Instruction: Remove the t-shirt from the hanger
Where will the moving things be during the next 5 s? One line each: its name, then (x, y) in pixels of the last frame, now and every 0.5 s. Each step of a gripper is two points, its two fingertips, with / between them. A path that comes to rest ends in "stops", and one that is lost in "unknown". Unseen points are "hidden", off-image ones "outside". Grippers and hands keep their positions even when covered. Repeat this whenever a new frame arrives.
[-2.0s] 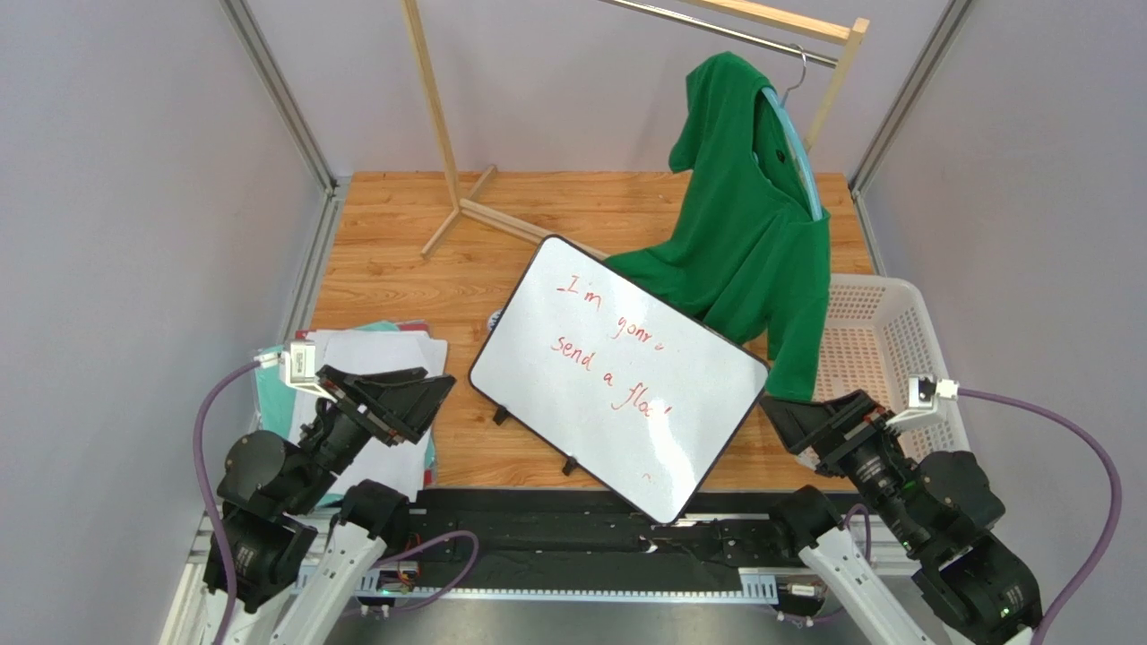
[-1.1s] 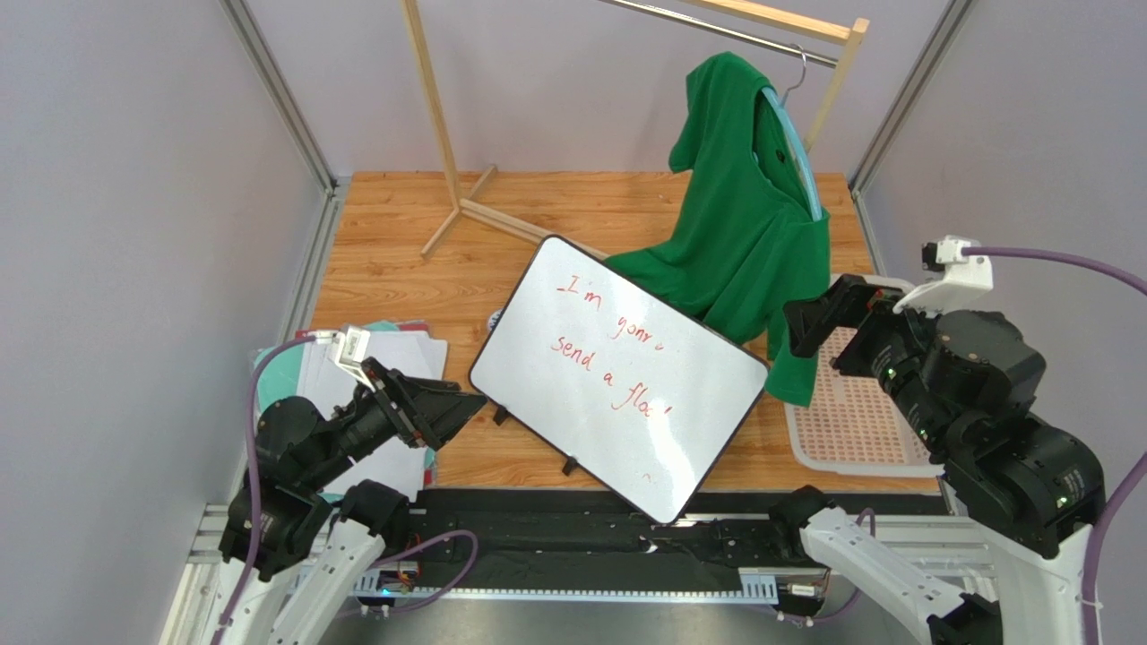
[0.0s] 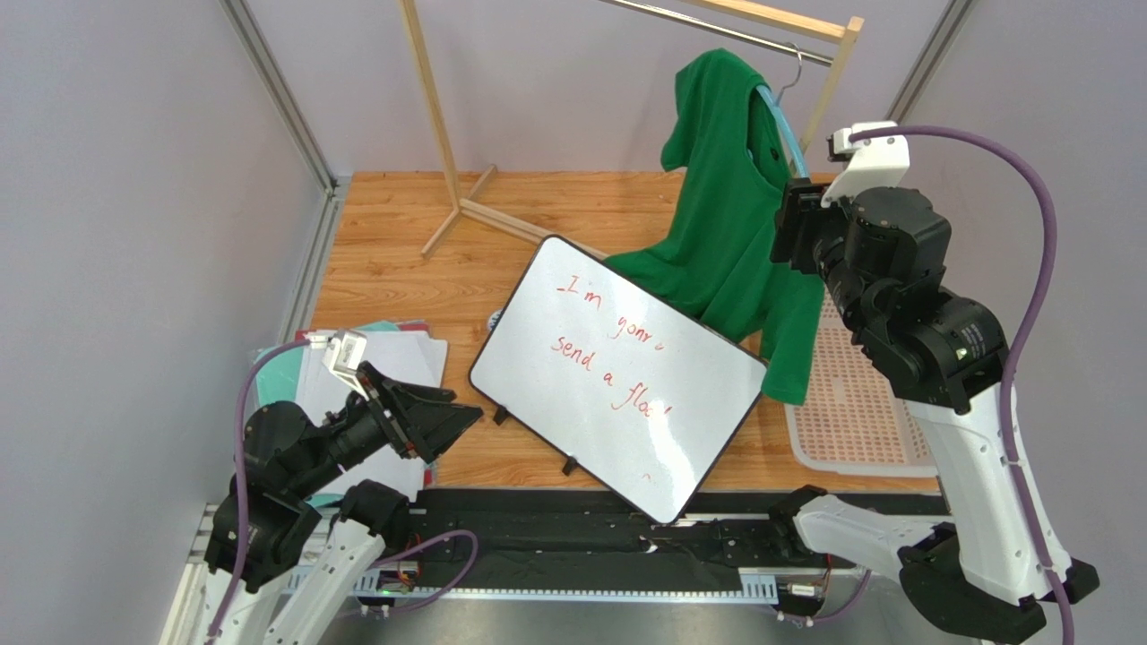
green t-shirt: (735, 222) (735, 220) (715, 210) (710, 204) (701, 197) (694, 199) (717, 233) (710, 229) (705, 222) (697, 212) (681, 192)
light blue hanger: (769, 133) (769, 129) (753, 120) (753, 115) (746, 111) (735, 111) (764, 123) (751, 115) (745, 110) (742, 105) (731, 93)
robot's right gripper: (781, 215)/(825, 213) (792, 210)/(810, 209) (778, 204)/(786, 203) (770, 191)/(777, 191) (759, 186)/(765, 187) (740, 190)/(749, 190) (751, 172)/(788, 173) (737, 155)/(765, 154) (750, 153)/(753, 153) (744, 159)/(747, 159) (731, 139)/(734, 139)

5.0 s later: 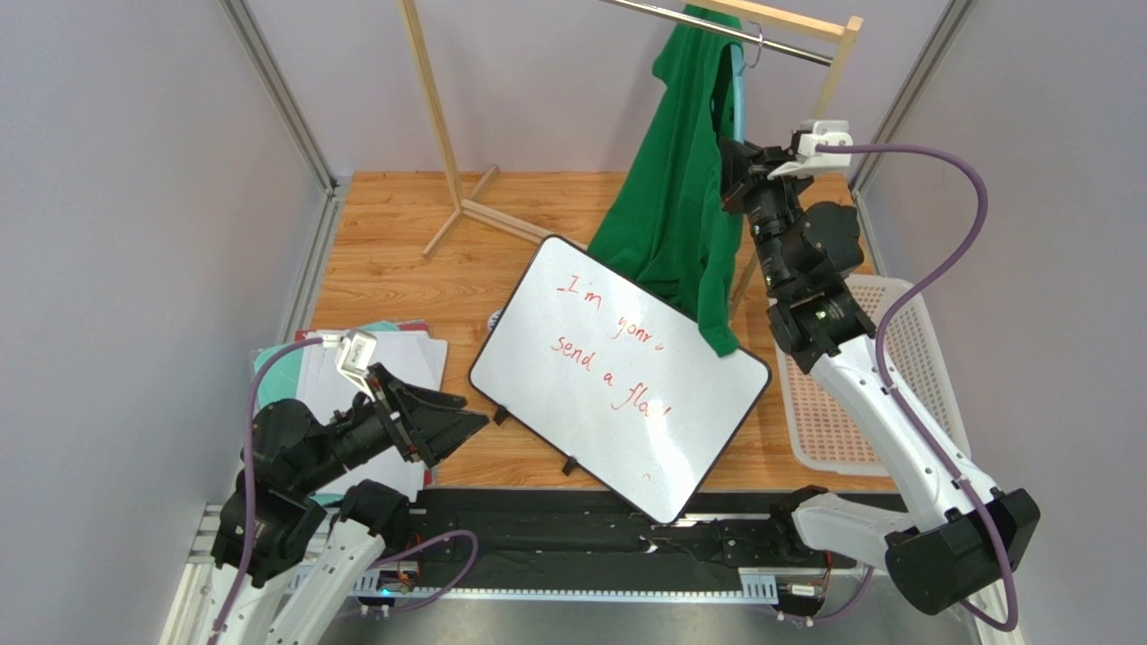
green t-shirt: (679, 190) (679, 192) (677, 186) (681, 188) (662, 202) (626, 202) (512, 197) (460, 209) (454, 228) (456, 236) (455, 240)
light blue hanger: (729, 91) (731, 102) (728, 100) (728, 107) (667, 130) (588, 127) (471, 158) (430, 170) (418, 190) (412, 197) (407, 199)
robot's left gripper: (467, 398)/(487, 413) (468, 396)/(490, 409) (470, 395)/(491, 406) (470, 394)/(492, 406) (470, 392)/(491, 404) (442, 367)/(469, 376) (408, 285)/(445, 291) (394, 206)/(436, 203) (406, 167)/(441, 154) (411, 153)/(433, 141) (416, 153)/(420, 151)
robot's right gripper: (730, 139)/(733, 139) (730, 154)/(733, 154) (730, 156)/(732, 156) (736, 167)/(739, 166) (701, 195)/(704, 194) (630, 166)/(632, 164) (511, 179)/(513, 177) (486, 185)/(487, 183) (474, 206)/(475, 205) (468, 218)/(468, 216) (462, 221)/(463, 219)

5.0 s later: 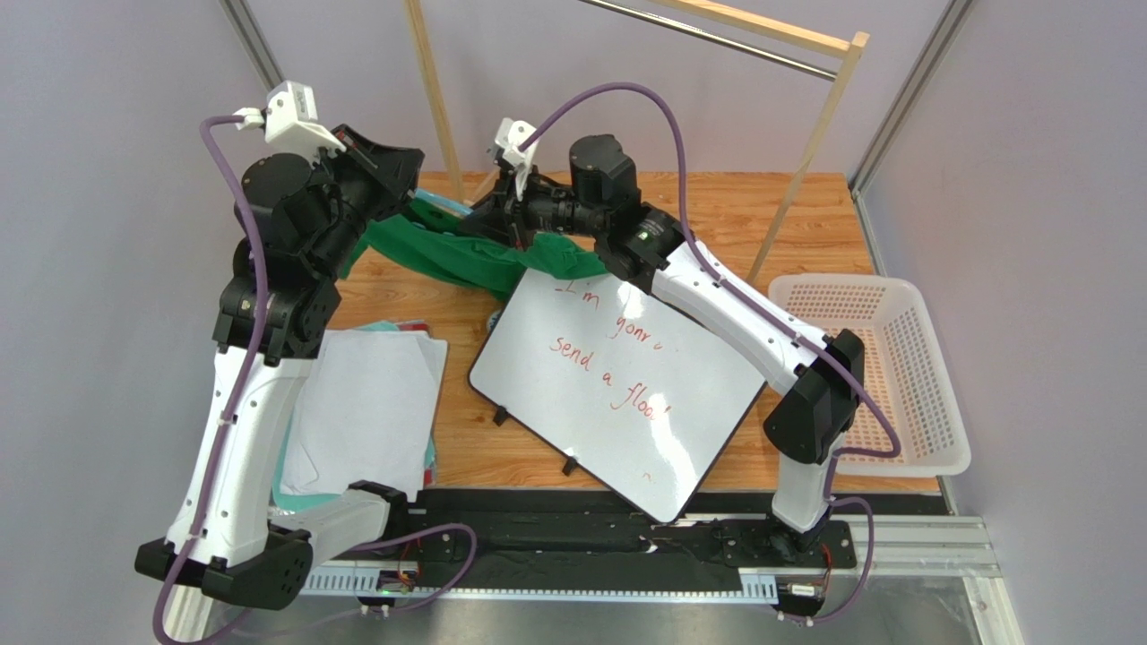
green t-shirt: (455, 240) (471, 233) (479, 209) (440, 204) (392, 241) (383, 248) (388, 247) (381, 247) (385, 247) (403, 249) (416, 245)
light blue hanger: (407, 199) (430, 174) (437, 149) (401, 149) (357, 176) (346, 187) (344, 181) (338, 182) (330, 183) (347, 191) (364, 192)
robot's left gripper: (417, 152)/(418, 151) (434, 129)/(434, 129) (430, 80)/(430, 80) (379, 100)/(379, 100) (344, 119)/(344, 119) (332, 110)/(332, 110) (322, 105)/(322, 105) (308, 105)/(308, 105) (292, 105)/(292, 105) (232, 130)/(232, 130) (204, 121)/(204, 121)
robot's right gripper: (462, 221)/(463, 218) (474, 223)/(503, 179) (523, 229)/(563, 186) (496, 172)/(530, 146) (471, 222)/(506, 181) (491, 237)/(521, 195) (501, 231)/(505, 225) (501, 247)/(510, 236) (516, 245)/(516, 245) (563, 221)/(563, 221) (585, 207)/(585, 207)

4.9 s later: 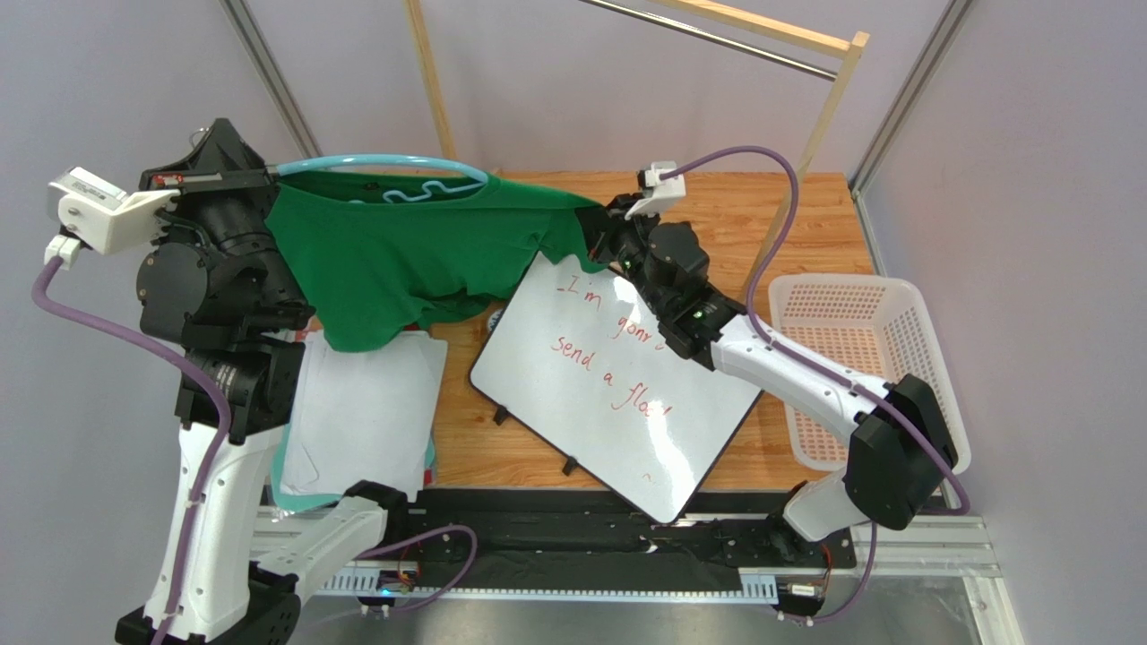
green t-shirt: (410, 249) (433, 233) (425, 256) (453, 279) (458, 281) (457, 280) (459, 281) (456, 280) (455, 275) (438, 254) (428, 256)
light blue hanger: (371, 181) (343, 225) (344, 252) (467, 311) (479, 317) (479, 317) (479, 317) (477, 317) (460, 313) (412, 270) (413, 235)
robot's left gripper: (209, 121)/(209, 121) (179, 127)/(179, 127) (257, 96)/(257, 96) (332, 95)/(332, 95) (425, 235)/(430, 232) (496, 298)/(506, 293) (473, 315)/(489, 305) (484, 322)/(496, 313) (486, 307)/(486, 307) (441, 268)/(441, 268) (445, 219)/(445, 219)
robot's right gripper: (584, 208)/(584, 208) (590, 204)/(590, 204) (508, 153)/(508, 153) (488, 187)/(488, 187) (494, 197)/(494, 197) (493, 189)/(493, 189) (495, 196)/(495, 196) (494, 195)/(494, 195) (493, 196)/(493, 196) (490, 180)/(490, 180) (472, 196)/(510, 187)

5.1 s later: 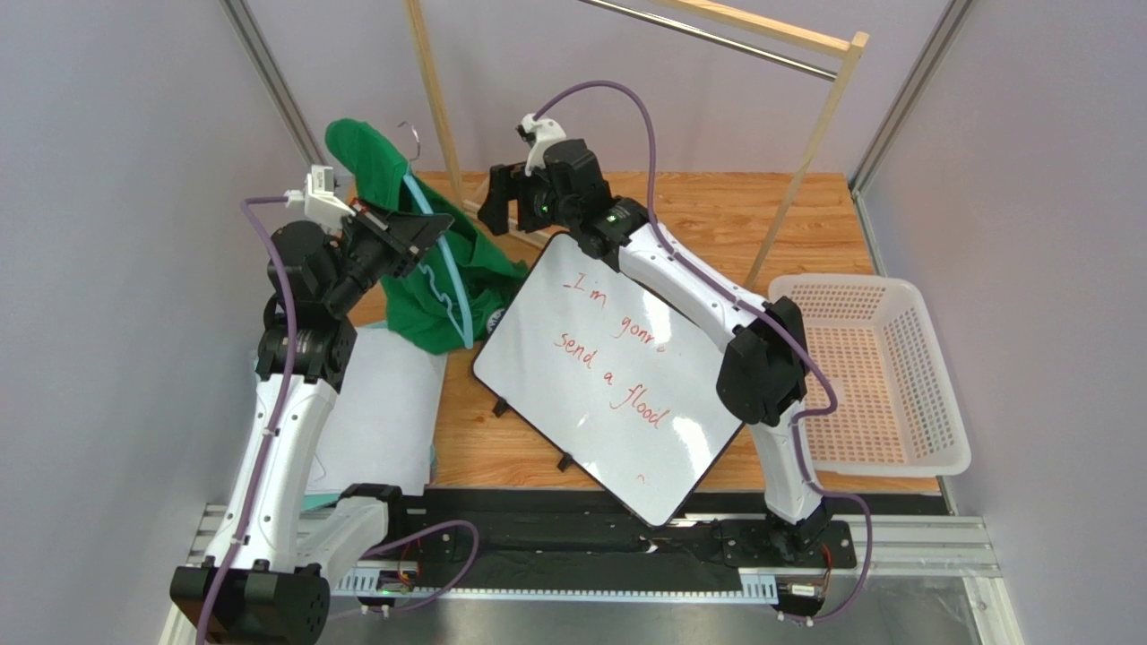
green t-shirt: (427, 258) (418, 260) (417, 255) (428, 252) (429, 254) (432, 249) (443, 253) (457, 264) stops
light blue hanger: (416, 229) (415, 222) (423, 219) (445, 227) (453, 235) (455, 228) (462, 231) (485, 242) (502, 246) stops
robot's left gripper: (447, 217)/(447, 217) (443, 207)/(443, 207) (459, 206)/(459, 206) (481, 223)/(481, 223) (486, 240)/(486, 240) (487, 240)/(487, 240) (442, 263)/(455, 260) (422, 255)/(441, 252) (455, 233)/(477, 236) (462, 215)/(483, 217) (467, 206)/(487, 206)
robot's right gripper: (481, 214)/(519, 204) (519, 252)/(559, 236) (488, 304)/(516, 279) (467, 313)/(486, 293) (467, 308)/(484, 290) (468, 295)/(468, 294) (473, 296)/(474, 296) (490, 295)/(491, 295) stops

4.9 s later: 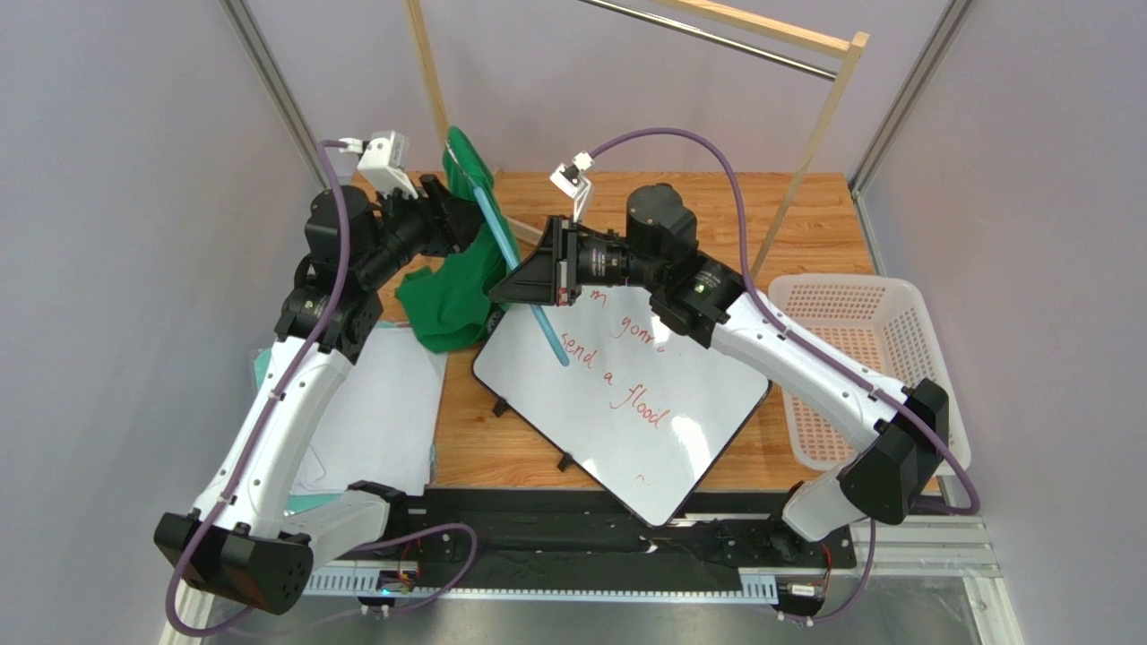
green t-shirt: (457, 269) (460, 269) (454, 269) (450, 269) (450, 283) (450, 294) (450, 296) (450, 296) (448, 292) (444, 273) (441, 260)
light blue hanger: (502, 244) (506, 254) (507, 270) (535, 295) (605, 228) (667, 165) (701, 132) (717, 118) (709, 128) (703, 141) (712, 152)
robot's left gripper: (468, 208)/(489, 208) (453, 177)/(453, 177) (428, 155)/(428, 155) (400, 164)/(400, 164) (415, 203)/(415, 203) (417, 229)/(417, 229) (418, 237)/(418, 237) (417, 238)/(417, 238) (416, 229)/(416, 229) (407, 184)/(407, 184) (401, 160)/(401, 160)
robot's right gripper: (490, 293)/(491, 293) (497, 304)/(497, 304) (507, 336)/(508, 335) (557, 386)/(557, 386) (596, 311)/(596, 311) (605, 236)/(605, 235) (628, 197)/(629, 197) (646, 174)/(647, 174) (641, 180)/(645, 181) (639, 219)/(683, 217) (672, 247)/(733, 239)

